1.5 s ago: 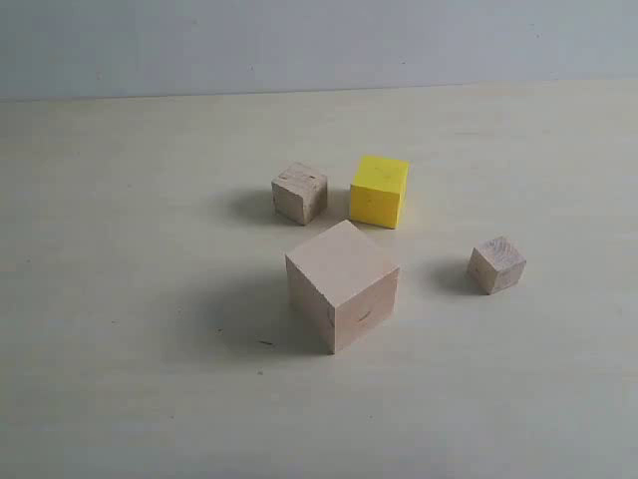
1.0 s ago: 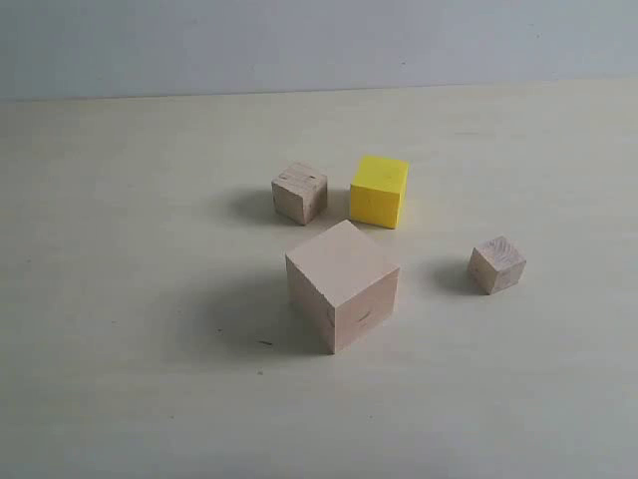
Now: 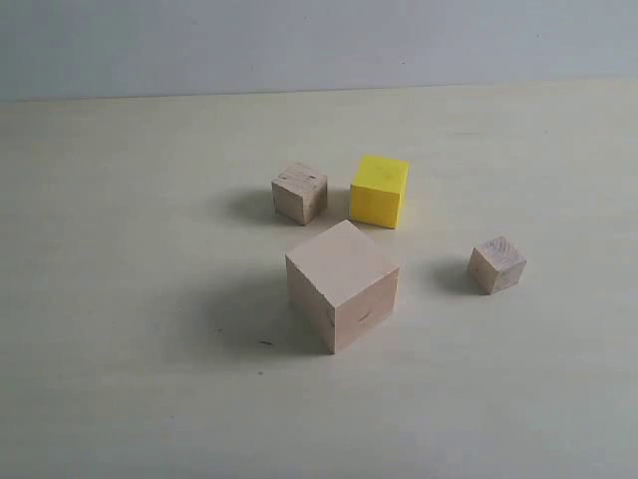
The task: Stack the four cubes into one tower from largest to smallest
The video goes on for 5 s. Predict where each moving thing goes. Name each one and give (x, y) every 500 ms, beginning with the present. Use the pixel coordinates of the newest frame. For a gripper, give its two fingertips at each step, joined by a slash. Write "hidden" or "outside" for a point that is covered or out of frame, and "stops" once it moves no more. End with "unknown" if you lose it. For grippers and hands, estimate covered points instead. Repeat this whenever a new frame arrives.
large wooden cube: (342, 285) (342, 285) (342, 285) (342, 285) (342, 285) (342, 285) (342, 285) (342, 285) (324, 265) (301, 239) (294, 233)
robot's left gripper: outside outside outside (125, 142)/(126, 143) (144, 136)/(145, 136) (267, 221)/(267, 221) (357, 282)/(357, 282) (400, 311)/(400, 311) (370, 297)/(370, 297) (326, 276)/(326, 276) (283, 273)/(283, 273)
robot's right gripper: outside outside outside (593, 63)/(594, 63) (594, 61)/(594, 61) (560, 104)/(560, 104) (523, 148)/(523, 148) stops

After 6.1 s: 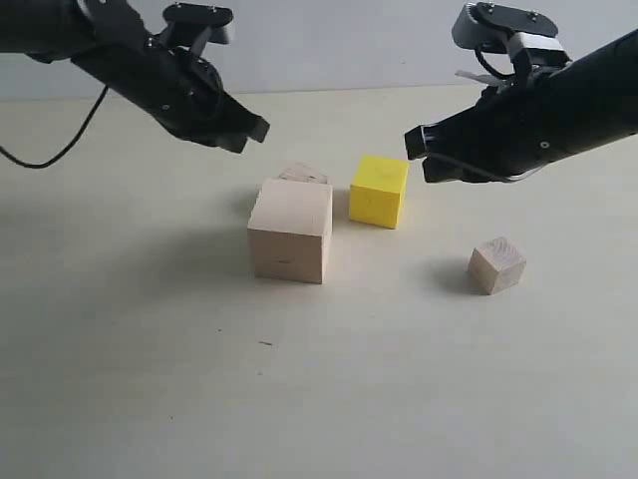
medium wooden cube: (300, 193) (300, 193) (297, 191) (280, 188) (223, 183) (180, 185) (172, 185) stops
robot's left gripper: (246, 147)/(246, 147) (318, 121)/(319, 121) (342, 169)/(343, 169) (328, 183)/(328, 184) (268, 174)/(268, 174) (214, 187)/(214, 187) (206, 156)/(206, 156) (185, 186)/(185, 186) (184, 192)/(184, 192) stops
robot's right gripper: (426, 174)/(426, 174) (426, 179)/(427, 179) (426, 179)/(427, 179) (426, 179)/(427, 179) (426, 179)/(427, 179) (424, 183)/(425, 183) (382, 203)/(382, 203) (340, 215)/(340, 216) (321, 226)/(322, 226) (324, 217)/(324, 217) (321, 213)/(321, 213)

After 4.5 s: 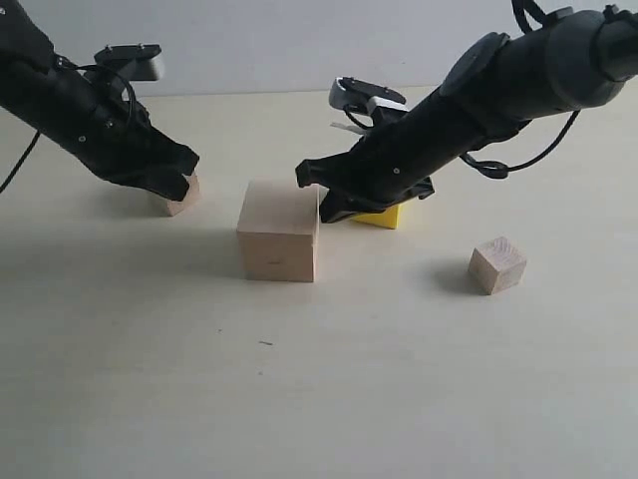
robot's left gripper: (185, 193)/(186, 193) (185, 196)/(186, 196) (134, 146)/(134, 146) (5, 88)/(6, 88) outside outside outside outside outside outside outside
robot's right gripper: (324, 217)/(324, 217) (321, 213)/(321, 213) (415, 106)/(415, 106) (399, 146)/(412, 120) (371, 167)/(399, 114) (355, 172)/(393, 114) (347, 160)/(393, 109) (352, 166)/(395, 114) (351, 174)/(394, 124) (355, 185)/(396, 134) (343, 146)/(377, 93)

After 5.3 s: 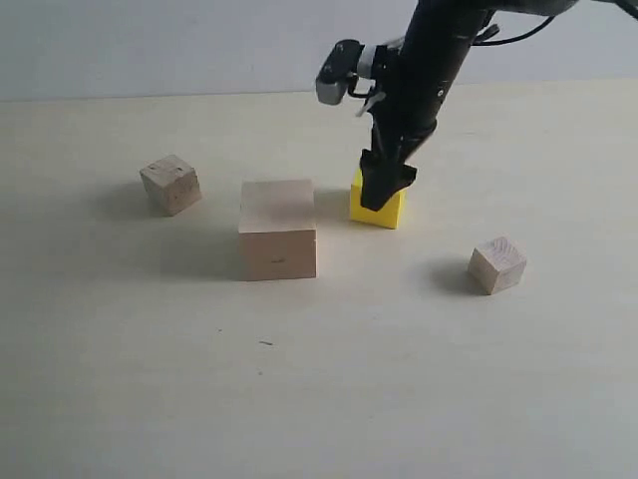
yellow cube: (379, 191) (379, 191) (379, 191) (379, 191) (379, 191) (386, 174) (364, 112) (312, 144) (281, 168) (282, 178) (282, 181)
robot's right gripper: (368, 206)/(384, 156) (371, 206)/(385, 154) (372, 218)/(385, 167) (370, 222)/(387, 172) (370, 220)/(389, 173) (388, 210)/(405, 176) (355, 126)/(371, 86) (290, 186)/(283, 134) (284, 194)/(281, 144) (282, 208)/(284, 159) (282, 211)/(283, 163)

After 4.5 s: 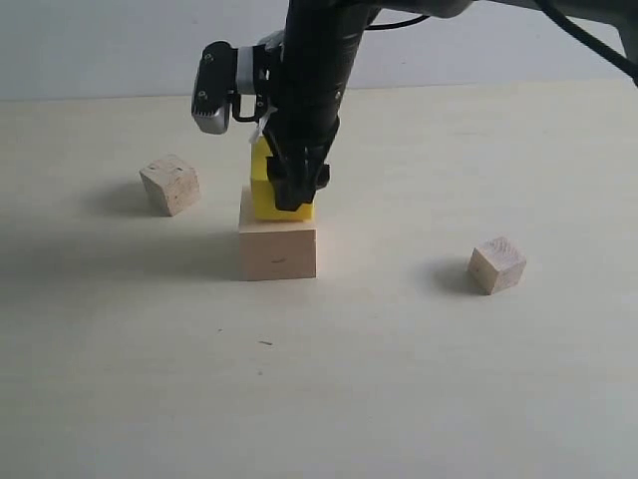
yellow cube: (282, 178) (282, 181) (278, 183) (275, 187) stops
robot's left gripper: outside outside outside outside outside outside outside outside (73, 215)/(73, 215) (119, 100)/(122, 101) (141, 107)/(176, 132)
robot's right gripper: (282, 208)/(284, 159) (282, 211)/(283, 163) (279, 212)/(280, 163) (271, 220)/(274, 163) (284, 213)/(287, 156) (284, 203)/(289, 145) (340, 102)/(351, 81) (378, 46)/(379, 45) (616, 71)/(616, 71) (620, 252)/(620, 252) (620, 254)/(620, 254)

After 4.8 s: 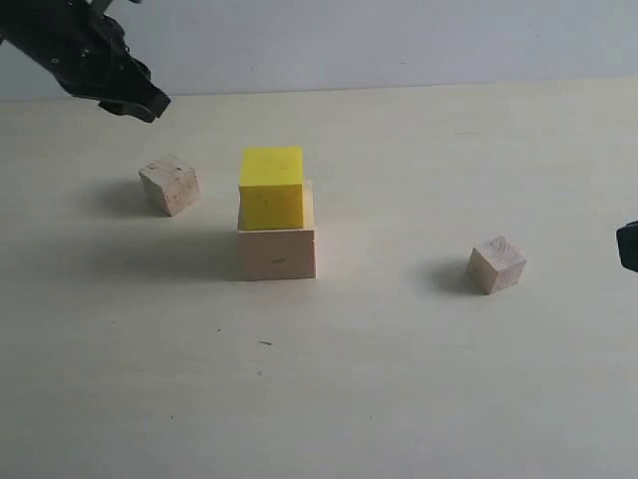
medium wooden cube: (169, 185) (169, 185) (169, 185) (169, 185) (169, 185) (169, 185) (171, 186) (160, 118) (172, 40) (228, 81) (246, 129)
robot's left gripper: (136, 102)/(160, 116) (149, 140)/(183, 168) (153, 144)/(184, 172) (158, 138)/(189, 165) (164, 145)/(193, 172) (158, 161)/(186, 188) (161, 175)/(186, 200) (148, 136)/(173, 160) outside (228, 66)/(230, 120) (248, 115)/(245, 163)
robot's right gripper: (620, 253)/(621, 252) (620, 254)/(620, 254) (620, 254)/(620, 254) (620, 254)/(620, 254) (621, 258)/(622, 258) (623, 259)/(623, 259) (622, 261)/(623, 261) (622, 261)/(623, 261) (623, 287)/(623, 287) (617, 297)/(617, 297) (617, 298)/(618, 298)

